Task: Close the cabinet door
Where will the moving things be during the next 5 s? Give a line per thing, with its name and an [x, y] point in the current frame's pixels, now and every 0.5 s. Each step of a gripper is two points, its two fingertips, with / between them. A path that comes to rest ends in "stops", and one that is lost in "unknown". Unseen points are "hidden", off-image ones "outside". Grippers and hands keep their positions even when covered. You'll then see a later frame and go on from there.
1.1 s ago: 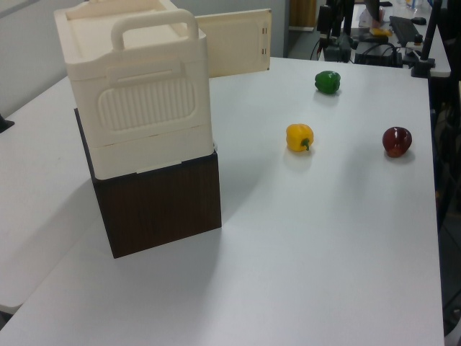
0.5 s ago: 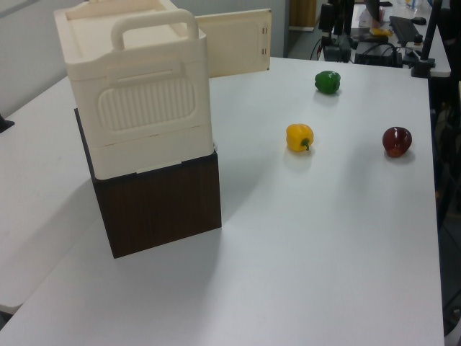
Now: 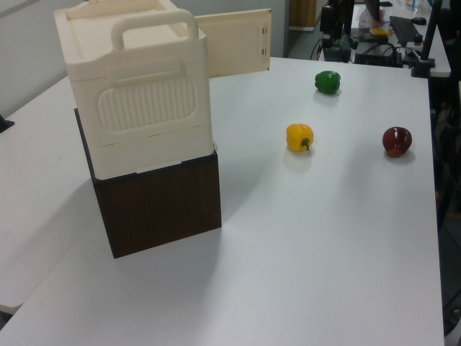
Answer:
cream plastic cabinet door: [220, 45] [220, 45] [220, 45] [220, 45] [220, 45] [220, 55] [210, 63] [205, 66] [203, 66] [192, 69] [190, 70]
gripper: [337, 39]/[328, 48] [334, 48]/[333, 48] [322, 43]/[322, 43] [283, 35]/[283, 35] [264, 36]/[264, 36] [252, 46]/[252, 47] [242, 60]/[242, 60] [233, 74]/[233, 74] [227, 83]/[227, 84] [210, 96]/[210, 96] [203, 90]/[203, 91]

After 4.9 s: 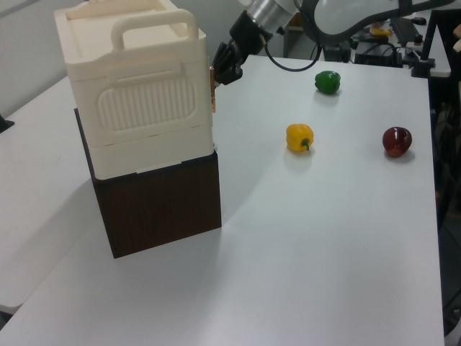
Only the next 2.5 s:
gripper: [206, 92]/[206, 92] [201, 93]/[202, 93] [209, 99]/[209, 99] [265, 89]/[265, 89] [316, 58]/[314, 60] [341, 45]/[332, 56]

